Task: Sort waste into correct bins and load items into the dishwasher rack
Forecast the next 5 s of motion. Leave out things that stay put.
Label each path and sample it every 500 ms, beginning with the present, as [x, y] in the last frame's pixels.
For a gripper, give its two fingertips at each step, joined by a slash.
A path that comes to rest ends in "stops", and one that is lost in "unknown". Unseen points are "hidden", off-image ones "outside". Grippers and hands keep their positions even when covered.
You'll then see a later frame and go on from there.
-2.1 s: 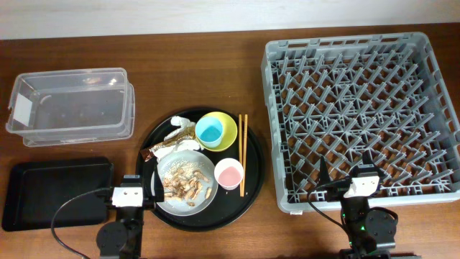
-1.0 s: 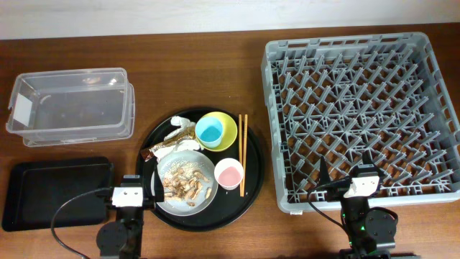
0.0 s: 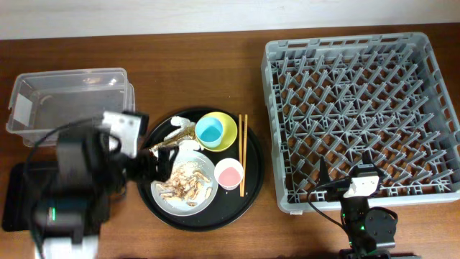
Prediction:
gold foil wrapper: [169, 143] [169, 143] [168, 140] [166, 135] [124, 79] [91, 109] [85, 115] stops
large crumpled white napkin: [177, 142] [177, 142] [177, 142] [177, 142] [177, 142] [177, 142] [177, 142] [177, 142] [177, 142] [178, 141] [163, 131]
robot's left gripper: [138, 140]/[176, 147] [151, 132]/[169, 132] [167, 137]/[181, 145] [173, 133]/[173, 133] [86, 59]/[86, 59] [69, 74]/[83, 49] [154, 118]/[181, 113] [176, 132]/[191, 132] [159, 138]/[173, 137] [154, 150]/[172, 146] [160, 132]/[160, 132]

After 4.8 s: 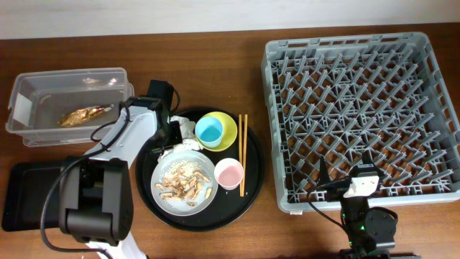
large crumpled white napkin: [178, 141] [134, 118] [84, 106] [92, 114] [92, 114] hidden hidden hidden hidden hidden [92, 114]
small crumpled white napkin: [180, 129] [174, 135] [172, 137] [172, 137] [172, 139] hidden hidden hidden hidden hidden [82, 115]
robot's left gripper: [167, 148]/[167, 148] [111, 86]/[111, 86] [44, 102]/[69, 77] [155, 118]/[188, 114] [163, 136]/[180, 133] [163, 113]/[163, 113] [54, 103]/[82, 77] [99, 117]/[139, 95] [158, 142]/[200, 139] [163, 136]/[203, 133] [165, 137]/[201, 134]

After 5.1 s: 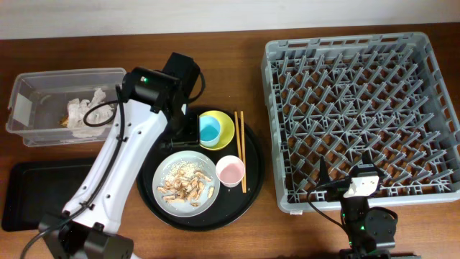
pink cup: [230, 170] [230, 170] [230, 170] [230, 170] [230, 170] [230, 170] [230, 170] hidden [321, 77] [309, 76] [322, 85]
robot's left gripper: [167, 144]/[192, 142] [180, 175]/[200, 173] [115, 137]/[144, 121] [93, 149]/[125, 125] stops
robot's right gripper: [324, 157]/[362, 154] [324, 157]/[362, 154] [323, 157]/[362, 154] [324, 157]/[362, 154] [304, 189]/[312, 161] [252, 143]/[287, 130] [204, 186]/[222, 172] [215, 179]/[224, 174] [261, 102]/[261, 102] [313, 65]/[313, 65] [337, 78]/[339, 84]

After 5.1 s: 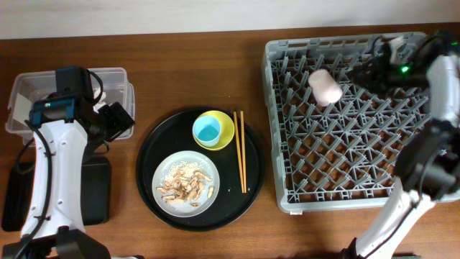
blue cup: [206, 130] [206, 130] [206, 130] [206, 130] [206, 130] hidden [314, 83] [315, 113] [318, 110] [316, 110] [314, 111]
robot's right gripper: [347, 75]/[351, 81] [328, 59]/[329, 59] [332, 75]/[332, 75] [318, 79]/[319, 79] [177, 142]/[197, 128] [197, 131]/[197, 131] [330, 65]/[331, 65] [331, 105]/[331, 106] [327, 103]/[327, 103] [361, 108]/[363, 112] [304, 89]/[310, 89]

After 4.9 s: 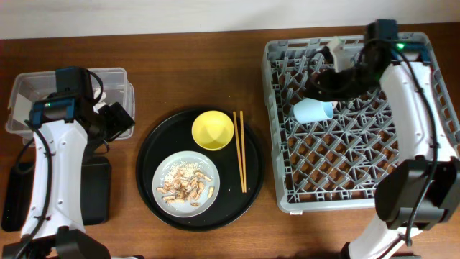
blue cup: [313, 111] [319, 110] [329, 115] stops
yellow bowl: [213, 130] [213, 130] [213, 130] [213, 130] [213, 130] [213, 130] hidden [321, 74] [331, 91] [348, 120] [363, 144]
robot's right gripper: [306, 93]/[312, 93] [324, 98]/[324, 98] [335, 97]/[342, 99] [336, 110]/[336, 110] [217, 108]/[249, 104] [190, 116]/[209, 111] [184, 139]/[200, 133] [208, 108]/[208, 108] [364, 92]/[364, 92] [368, 113]/[368, 113] [398, 125]/[399, 130]

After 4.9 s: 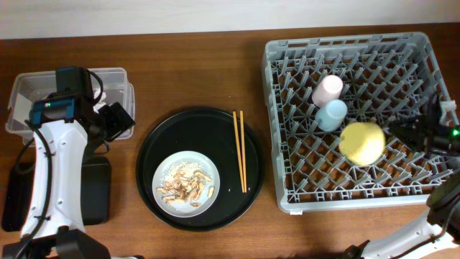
wooden chopstick: [244, 152] [244, 152] [244, 152] [244, 152] [244, 152] [244, 152] [247, 152] [260, 133] [302, 98] [299, 120] [295, 128]
wooden chopstick: [239, 152] [239, 152] [239, 152] [236, 153] [224, 157] [214, 160] stops
robot's right gripper: [390, 124]/[390, 128] [368, 146]/[368, 146] [384, 139]/[385, 139] [254, 123]/[270, 120] [224, 140]/[239, 136] [229, 140]/[242, 137] [240, 141]/[255, 139] [247, 149]/[250, 149] [318, 83]/[318, 83] [297, 98]/[327, 100] [393, 107]/[437, 127]

